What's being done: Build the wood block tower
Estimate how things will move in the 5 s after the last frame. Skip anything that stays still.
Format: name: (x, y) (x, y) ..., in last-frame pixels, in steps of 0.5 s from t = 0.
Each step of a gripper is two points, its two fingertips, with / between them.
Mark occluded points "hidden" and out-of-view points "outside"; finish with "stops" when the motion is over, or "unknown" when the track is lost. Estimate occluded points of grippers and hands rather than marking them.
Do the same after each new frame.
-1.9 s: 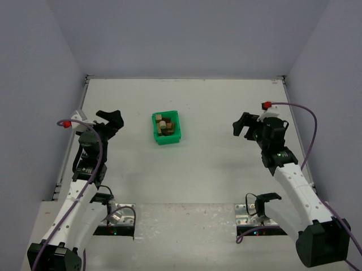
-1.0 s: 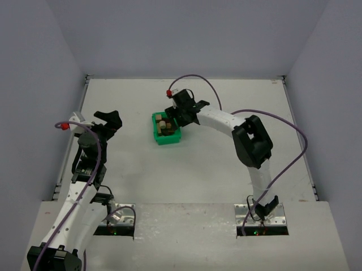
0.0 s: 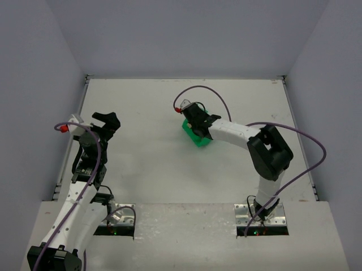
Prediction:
green plastic bin: (197, 129) (212, 125) (219, 120) (217, 121) (215, 122) (214, 122) (211, 122) (211, 120) (211, 116) (212, 112) (229, 113)
light wood cylinder: (189, 125) hidden hidden hidden hidden hidden (181, 133) stops
robot's left gripper: (99, 126)/(113, 113) (100, 126)/(114, 114) (103, 126)/(117, 113) (107, 125)/(122, 113) (120, 121)/(135, 111) (133, 123)/(146, 115) (134, 123)/(147, 115) (132, 121)/(146, 113) (130, 119)/(144, 112) (131, 120)/(146, 112) (127, 119)/(142, 112)
robot's right gripper: (210, 120)/(211, 120) (220, 120)/(220, 119) (225, 116)/(225, 115) (223, 109)/(223, 108) (219, 115)/(219, 115) (221, 117)/(221, 116) (216, 115)/(215, 114) (210, 114)/(210, 113) (219, 109)/(219, 108) (227, 110)/(228, 109) (239, 121)/(240, 121)

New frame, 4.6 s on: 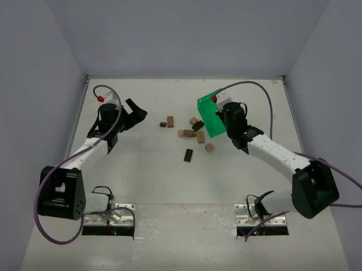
green plastic bin: (213, 113) (234, 113) (248, 114) (238, 114) (235, 113) stops
robot's left gripper: (132, 120)/(146, 113) (125, 119)/(140, 112) (120, 126)/(135, 118) (117, 125)/(133, 117) (119, 127)/(134, 119) (119, 127)/(135, 119) (118, 127)/(134, 119) (120, 127)/(136, 120) stops
robot's right gripper: (228, 113)/(229, 113) (242, 118)/(243, 118) (257, 119)/(261, 120) (234, 115)/(250, 115) (200, 142)/(205, 126) (195, 144)/(199, 130) (192, 141)/(196, 127) (192, 141)/(195, 127) (188, 138)/(191, 125) (188, 139)/(189, 132) (188, 132)/(188, 130)

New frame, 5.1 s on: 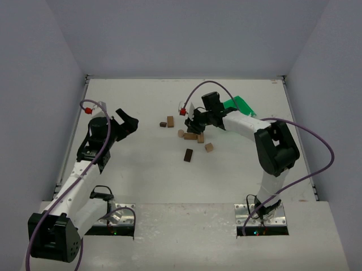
brown rectangular wood block: (191, 136) (191, 136) (190, 136) (207, 139) hidden hidden hidden hidden (213, 165) stops
robot's right gripper: (187, 132)/(188, 127) (190, 144)/(193, 133) (189, 138)/(190, 135) (204, 138)/(208, 137) (212, 167)/(216, 166) (209, 165)/(218, 164) (200, 156)/(214, 153) (191, 142)/(205, 133) (194, 147)/(201, 132) (195, 144)/(201, 131) (197, 143)/(201, 132)

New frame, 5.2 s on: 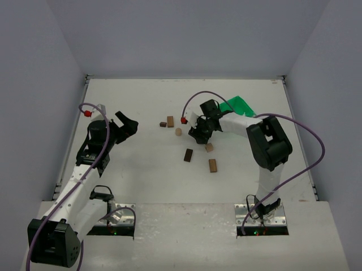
light rectangular wood block: (201, 137) hidden (203, 167) stops
robot's right gripper: (198, 142)/(201, 134) (193, 150)/(195, 141) (200, 172)/(201, 163) (199, 172)/(201, 163) (200, 172)/(201, 163) (200, 174)/(202, 161) (192, 168)/(196, 150) (198, 160)/(217, 155) (200, 163)/(220, 163) (200, 165)/(219, 165) (199, 166)/(218, 166)

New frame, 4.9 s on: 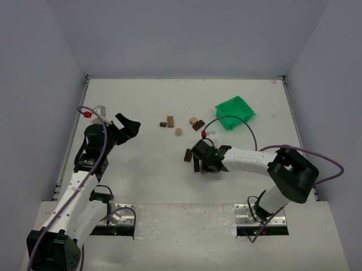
robot's right gripper: (199, 166)/(218, 166) (200, 166)/(216, 167) (201, 165)/(214, 166) (201, 165)/(213, 166) (197, 163)/(216, 162) (185, 154)/(201, 144) (181, 167)/(187, 150) (181, 162)/(188, 147) (183, 163)/(190, 150) (184, 160)/(190, 152) (191, 151)/(201, 148)

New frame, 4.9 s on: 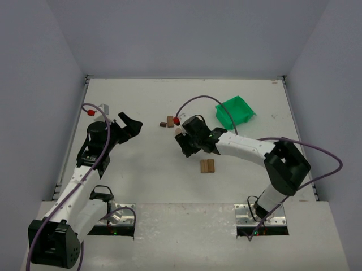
dark rectangular wood block: (189, 149) (202, 157) (205, 159) (206, 160) stops
robot's right gripper: (184, 151)/(193, 146) (203, 157)/(214, 157) (202, 156)/(213, 157) (202, 158)/(213, 159) (202, 159)/(213, 159) (202, 159)/(213, 160) (201, 160)/(213, 160) (200, 160)/(215, 161) (195, 156)/(214, 155) (190, 136)/(206, 128) (191, 132)/(205, 123)

